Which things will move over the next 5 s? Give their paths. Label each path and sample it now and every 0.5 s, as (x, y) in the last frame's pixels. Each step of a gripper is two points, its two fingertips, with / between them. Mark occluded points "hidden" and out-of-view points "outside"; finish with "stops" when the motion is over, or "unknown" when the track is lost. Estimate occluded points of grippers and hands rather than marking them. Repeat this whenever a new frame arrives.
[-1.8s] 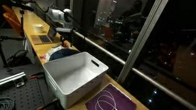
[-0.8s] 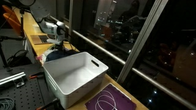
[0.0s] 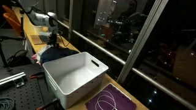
lavender patterned garment: (51, 48) (49, 47) (53, 40) (60, 30) (67, 21) (79, 19) (87, 19) (78, 34) (75, 50) (74, 64) (73, 77)
pink cloth: (36, 57) (36, 57) (36, 57) (37, 56) (38, 56) (42, 53) (45, 52) stops
gripper: (54, 51)/(54, 51) (54, 46)/(54, 46) (53, 44)/(53, 44) (58, 29)/(58, 29) (72, 9)/(72, 9) (87, 6)/(87, 6) outside (83, 26)/(83, 26) (79, 41)/(79, 41) (78, 49)/(74, 48) (72, 49)/(65, 48)

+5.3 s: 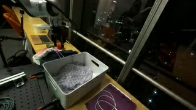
navy garment: (57, 57) (57, 57) (57, 57) (57, 58) (57, 58) (57, 58) (57, 58) (62, 55) (67, 51) (73, 45) (88, 42)
off-white towel: (41, 56) (41, 56) (41, 56) (41, 56) (42, 57) (42, 57) (42, 57) (48, 55) (58, 48) (66, 41) (78, 30)
pink cloth: (45, 52) (45, 52) (45, 52) (44, 52) (43, 53) (43, 53) (43, 54) (44, 55) (49, 57) (57, 53) (69, 48)
gripper: (63, 48)/(56, 46) (59, 48)/(52, 46) (54, 48)/(47, 47) (53, 53)/(46, 52) (55, 59)/(48, 58) (54, 60)/(50, 59) (53, 60)/(52, 59) (58, 55)/(57, 54) (65, 43)/(64, 43) (71, 32)/(70, 32) (86, 14)/(84, 15)

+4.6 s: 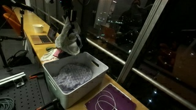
lavender patterned garment: (73, 77) (74, 76) (73, 78) (71, 80) stops
navy garment: (74, 44) (91, 41) (91, 48) (87, 63) (86, 73) stops
off-white towel: (67, 40) (81, 28) (82, 34) (78, 59) (75, 75) stops
pink cloth: (58, 53) (71, 47) (71, 52) (76, 60) (81, 65) stops
gripper: (74, 28)/(72, 29) (88, 12)/(86, 13) (89, 20)/(88, 21) (88, 33)/(85, 34) (88, 32)/(81, 34) (80, 31)/(72, 33) (72, 41)/(65, 40) (68, 52)/(61, 50) (66, 58)/(59, 56) (64, 59)/(59, 57) (62, 57)/(61, 57)

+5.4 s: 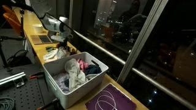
peach and pale grey garment: (57, 55) (69, 44) (77, 33) (83, 42) (81, 58) (81, 63) (81, 67) (81, 70) stops
gripper: (63, 53)/(63, 53) (71, 39)/(71, 39) (81, 26)/(81, 26) (86, 35)/(86, 35) (85, 52)/(85, 52) (85, 54)/(80, 52) (81, 40)/(73, 40) (80, 40)/(72, 40) (81, 46)/(73, 46) (78, 53)/(71, 52) (75, 57)/(70, 56)

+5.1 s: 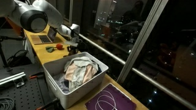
brown plush animal: (72, 54) (73, 51) (81, 46) (83, 45) (76, 56) (69, 67) (64, 70) (61, 68) (60, 68) stops
gripper: (74, 56)/(70, 55) (74, 53)/(73, 53) (82, 47)/(81, 46) (86, 44)/(85, 44) (81, 55)/(80, 55) (73, 66)/(70, 64) (72, 51)/(66, 49) (69, 37)/(61, 37) (68, 38)/(61, 38) (66, 41)/(60, 41) (66, 44)/(60, 43)

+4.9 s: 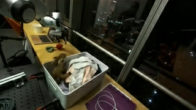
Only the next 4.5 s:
red plush radish with green leaves: (56, 48) (55, 48) (57, 48) (60, 49) (65, 48) (69, 46) (72, 47) (79, 52) (82, 54) (77, 58)
gripper: (66, 44)/(60, 43) (64, 47)/(59, 45) (64, 47)/(62, 46) (66, 49)/(65, 48) (71, 47)/(70, 47) (75, 43)/(74, 42) (75, 44)/(75, 44) (84, 50)/(84, 50) (94, 51)/(93, 51) (87, 56)/(84, 55)

